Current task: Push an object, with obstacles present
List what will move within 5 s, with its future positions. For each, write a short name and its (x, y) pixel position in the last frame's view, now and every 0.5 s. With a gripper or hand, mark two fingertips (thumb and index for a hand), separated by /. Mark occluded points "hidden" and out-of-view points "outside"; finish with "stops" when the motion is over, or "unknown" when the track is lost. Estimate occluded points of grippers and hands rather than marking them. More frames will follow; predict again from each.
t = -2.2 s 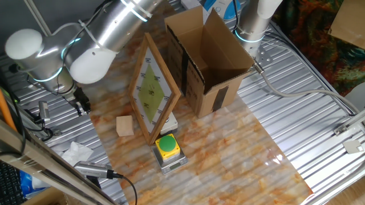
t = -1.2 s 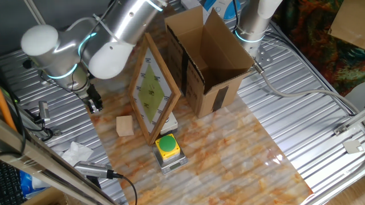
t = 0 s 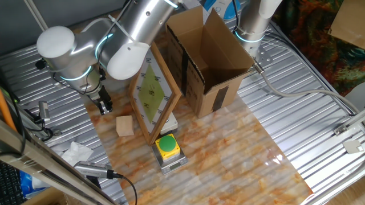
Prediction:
hand on the left: outside outside outside outside outside outside (204, 153)/(190, 139) (142, 1)/(129, 1) (139, 2)/(121, 0) stops
hand on the right: outside (323, 149)/(315, 129) (279, 30)/(277, 15) outside (172, 37)/(164, 25) (153, 44)/(148, 32) (139, 50)/(136, 37) (142, 47)/(139, 35) (152, 49)/(149, 37) outside outside

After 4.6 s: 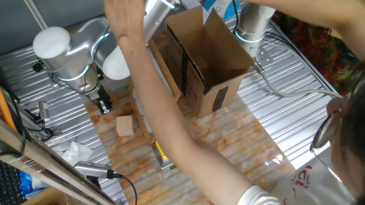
hand on the left: (140, 2)/(122, 0) (138, 1)/(120, 0) (137, 1)/(117, 0) (137, 2)/(116, 0) (137, 4)/(115, 0) (138, 5)/(114, 0) (137, 5)/(113, 0) (205, 106)/(186, 95) outside outside outside

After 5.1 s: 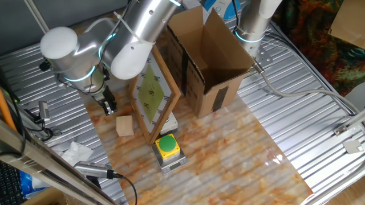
wooden block: (125, 126) (125, 126) (125, 128) (126, 131) (127, 135) (127, 139) (129, 144) (130, 148) stops
gripper: (115, 111)/(115, 111) (117, 115)/(117, 115) (119, 119)/(119, 119) (120, 120)/(120, 120) (122, 124)/(122, 124) (124, 130)/(124, 130) (126, 135)/(126, 135) (128, 138)/(128, 138) stops

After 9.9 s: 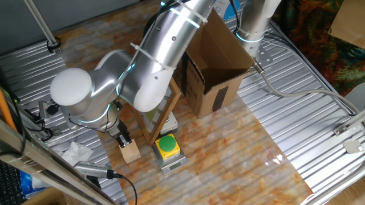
wooden block: (130, 151) (130, 151) (131, 153) (133, 159) (136, 165) (139, 170) (141, 175) (144, 180) (146, 182) stops
gripper: (127, 139)/(127, 139) (128, 139)/(128, 139) (128, 142)/(128, 142) (131, 148)/(131, 148) (134, 154)/(134, 154) (137, 159)/(137, 159) (140, 163)/(140, 163) (145, 167)/(145, 167) (149, 170)/(149, 170) (153, 172)/(153, 172) (154, 172)/(154, 172)

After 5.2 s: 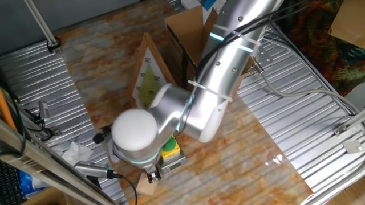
gripper: (153, 170)/(153, 170) (144, 163)/(144, 163) (139, 164)/(139, 164) (134, 165)/(134, 165) (132, 168)/(132, 168) (132, 169)/(132, 169) (134, 170)/(134, 170) stops

